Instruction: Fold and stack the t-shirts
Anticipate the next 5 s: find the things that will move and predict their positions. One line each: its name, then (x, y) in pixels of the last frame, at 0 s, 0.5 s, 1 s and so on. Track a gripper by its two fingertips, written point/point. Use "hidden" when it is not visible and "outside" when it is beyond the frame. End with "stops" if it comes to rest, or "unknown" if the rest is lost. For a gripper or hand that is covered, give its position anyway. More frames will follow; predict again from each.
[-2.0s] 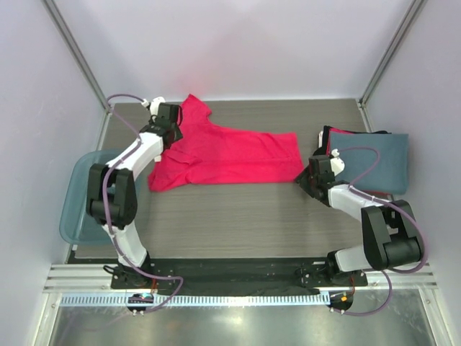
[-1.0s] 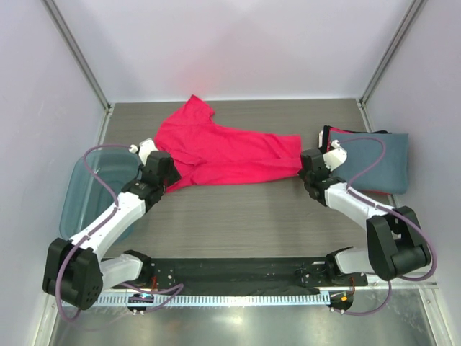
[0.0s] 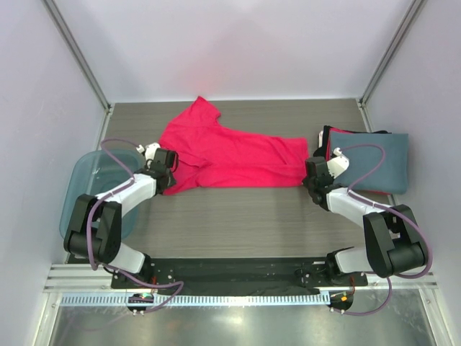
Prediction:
red t-shirt: (224, 154) (224, 155) (225, 158) (225, 159) (225, 160) (225, 160) (225, 159) (225, 153) (230, 141) (222, 145) (228, 136)
robot's left gripper: (161, 184)/(168, 182) (159, 182)/(159, 182) (153, 191)/(153, 191) (152, 188)/(161, 182) (160, 208)/(168, 198) (164, 206)/(167, 197) (164, 197)/(164, 197) (154, 175)/(154, 175) (124, 135)/(124, 135) (76, 94)/(76, 94) (118, 93)/(118, 93)
robot's right gripper: (311, 179)/(311, 179) (312, 181)/(312, 181) (315, 182)/(315, 182) (314, 184)/(314, 184) (313, 185)/(313, 185) (313, 185)/(313, 185) (312, 185)/(312, 185) (314, 168)/(314, 168) (323, 131)/(323, 131) (377, 99)/(377, 99) (344, 87)/(344, 87)

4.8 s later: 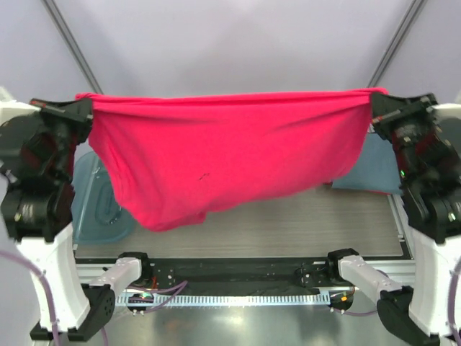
red t-shirt: (223, 150) (235, 120) (232, 117) (230, 129) (230, 153) (231, 166) stops
robot's left gripper: (89, 97)/(89, 96) (129, 71)/(129, 71) (141, 69)/(141, 69) (154, 134)/(155, 134) (152, 174)/(152, 174) (148, 208)/(152, 200) (146, 192)/(161, 176) (165, 184)/(182, 173) (174, 174)/(193, 166) stops
robot's right gripper: (373, 93)/(373, 93) (337, 71)/(337, 71) (321, 78)/(321, 78) (308, 142)/(308, 142) (311, 179)/(311, 179) (314, 197)/(320, 206) (312, 179)/(320, 186) (303, 178)/(311, 182) (303, 179)/(312, 182) (307, 183)/(308, 183) (312, 177)/(312, 177)

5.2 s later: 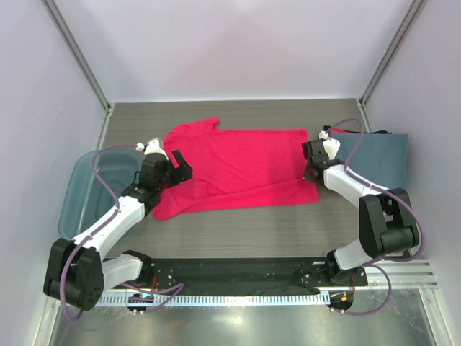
robot's left gripper: (171, 175)/(191, 168) (164, 178)/(183, 171) (161, 178)/(175, 173) (165, 179)/(176, 175) (167, 178)/(175, 174) (171, 176)/(172, 176) (167, 168)/(167, 168) (168, 166)/(168, 166) (174, 154)/(174, 154) (168, 155)/(185, 149) (163, 169)/(180, 161)
robot's right gripper: (313, 177)/(313, 177) (292, 168)/(300, 171) (226, 177)/(231, 177) (205, 180)/(211, 181) (203, 184)/(204, 184) (203, 184)/(203, 184) (203, 183)/(203, 183) (205, 176)/(205, 176) (206, 171)/(206, 171) (208, 170)/(217, 171) (231, 188)/(238, 189)

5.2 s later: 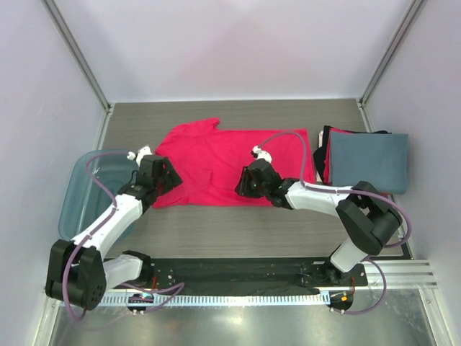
robot's left gripper: (164, 186)/(179, 177) (160, 199)/(172, 189) (161, 205)/(168, 199) (154, 203)/(157, 199) (149, 200)/(162, 189) (178, 178)/(196, 170) (191, 177)/(208, 172) (185, 181)/(201, 175) (185, 180)/(200, 174) (177, 178)/(196, 170) (165, 138)/(184, 126)
robot's right gripper: (236, 190)/(243, 190) (248, 191)/(252, 191) (258, 195)/(260, 195) (264, 196)/(266, 196) (269, 186)/(277, 187) (300, 173)/(309, 177) (303, 178)/(312, 182) (310, 178)/(310, 178) (314, 173)/(318, 175) (306, 157)/(313, 160) (298, 127)/(311, 133)

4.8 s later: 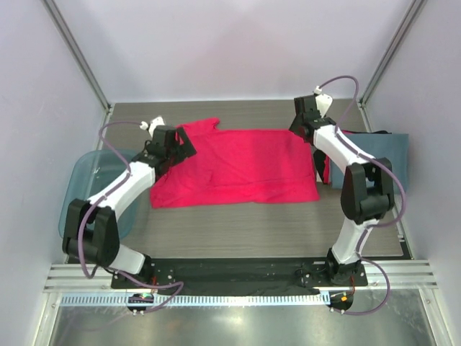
red t-shirt: (232, 165) (232, 165) (232, 165) (232, 165) (232, 165) (232, 164) (232, 165) (233, 169) (234, 175) stops
robot's left gripper: (171, 160)/(192, 149) (166, 127)/(182, 116) (177, 119)/(191, 110) (184, 120)/(195, 115) (189, 124)/(191, 124) (188, 123)/(188, 123) (192, 124)/(192, 124) (183, 133)/(183, 133) (184, 141)/(184, 141) (180, 149)/(180, 149) (179, 156)/(179, 156)
robot's right gripper: (298, 129)/(307, 133) (299, 124)/(310, 129) (297, 129)/(308, 134) (302, 129)/(304, 130) (302, 128)/(302, 128) (302, 127)/(302, 128) (302, 129)/(303, 130) (307, 133)/(307, 134) (311, 145)/(311, 145) (311, 148)/(312, 148) (312, 154)/(313, 155)

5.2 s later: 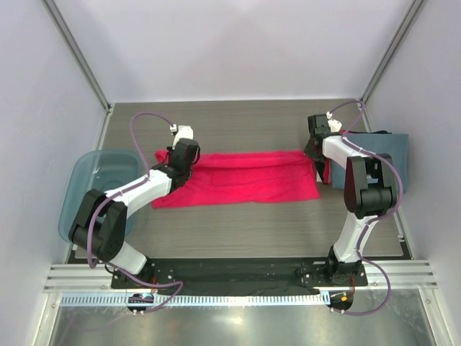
robot's left gripper: (177, 160)/(177, 160) (175, 145)/(175, 145) (172, 170)/(172, 170) (170, 174)/(176, 174) (170, 168)/(182, 166) (169, 163)/(173, 161) (160, 170)/(160, 170) (159, 169)/(159, 169) (159, 169)/(159, 169) (158, 159)/(159, 159) (172, 164)/(173, 163)
robot's right gripper: (312, 157)/(313, 157) (312, 154)/(313, 155) (314, 158)/(314, 159) (313, 162)/(318, 166) (276, 155)/(281, 157) (209, 157)/(217, 157) (190, 166)/(199, 166) (194, 183)/(198, 183) (202, 207)/(208, 204) (189, 173)/(199, 171) (180, 179)/(190, 180)

